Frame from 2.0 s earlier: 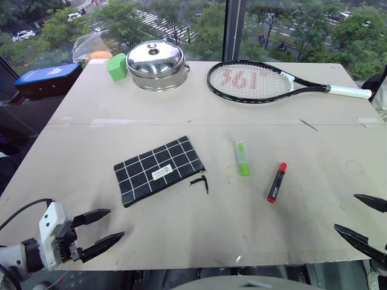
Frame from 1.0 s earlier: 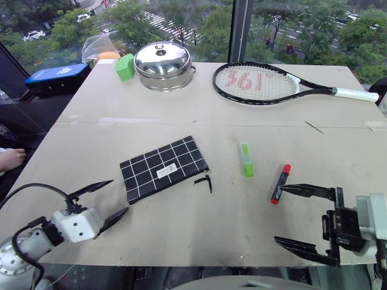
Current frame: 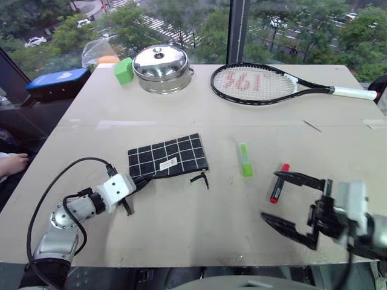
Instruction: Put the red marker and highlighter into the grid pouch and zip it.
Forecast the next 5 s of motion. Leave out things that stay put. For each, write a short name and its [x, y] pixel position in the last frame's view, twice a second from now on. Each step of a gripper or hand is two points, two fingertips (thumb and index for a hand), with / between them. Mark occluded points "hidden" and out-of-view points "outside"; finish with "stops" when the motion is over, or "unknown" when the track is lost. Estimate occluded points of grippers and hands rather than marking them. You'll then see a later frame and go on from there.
black grid pouch: [167, 158] [193, 147] [199, 147] [202, 144] [213, 139] [218, 137] [220, 137] [220, 137] [213, 138] [207, 132] [203, 128]
left gripper: [151, 174]/[155, 176] [179, 163]/[183, 165] [186, 162]/[189, 164] [189, 160]/[192, 162] [200, 153]/[202, 155] [205, 149]/[207, 151] [207, 150]/[209, 152] [209, 151]/[212, 153] [207, 149]/[209, 150] [198, 138]/[200, 140] [194, 135]/[197, 138]
right gripper: [273, 173]/[261, 213] [246, 154]/[227, 169] [230, 151]/[226, 153] [224, 151]/[222, 153] [209, 154]/[207, 156] [212, 152]/[210, 154] [236, 143]/[234, 145] [232, 137]/[230, 140] [230, 126]/[226, 143] [249, 117]/[229, 137] [246, 155]/[233, 168]
human hand: [27, 155]/[29, 159] [16, 156]/[17, 161] [15, 155]/[17, 160] [15, 156]/[17, 160] [14, 156]/[16, 161] [14, 156]/[16, 161] [14, 156]/[16, 162] [14, 156]/[16, 162] [10, 158]/[12, 163] [13, 156]/[15, 161] [14, 156]/[15, 161]

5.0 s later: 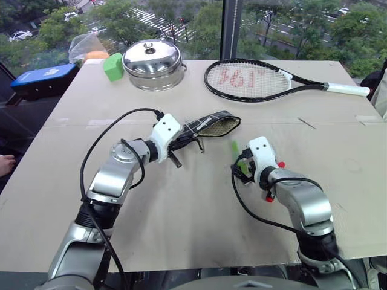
black grid pouch: [203, 128] [207, 130] [211, 132] [210, 133] [211, 133] [212, 132] [216, 133] [219, 133] [221, 133] stops
green highlighter: [239, 158] [230, 150] [221, 142] [212, 136] [214, 136] [215, 135] [220, 135] [224, 133] [228, 130] hidden hidden
red and black marker: [276, 182] [276, 183] [277, 183] [278, 183] [273, 173] [268, 162] [256, 143] [243, 139] [229, 134] hidden hidden
left gripper: [194, 135]/[197, 138] [198, 139]/[201, 141] [203, 143]/[205, 145] [200, 143]/[203, 144] [201, 142]/[204, 144] [202, 142]/[205, 144] [206, 142]/[209, 144] [209, 141]/[211, 143] stops
right gripper: [246, 155]/[233, 168] [238, 146]/[228, 158] [231, 138]/[222, 148] [234, 127]/[228, 145] [245, 135]/[240, 149] [255, 144]/[251, 152] [255, 140]/[253, 144] [248, 146]/[241, 157] [240, 153]/[229, 169] [225, 143]/[212, 152] [213, 145]/[210, 147]
human hand: [14, 156]/[15, 161] [15, 155]/[16, 160] [15, 154]/[17, 159] [15, 154]/[16, 159] [12, 156]/[14, 161] [10, 157]/[12, 163] [7, 160]/[8, 166] [10, 158]/[11, 164] [13, 157]/[14, 162] stops

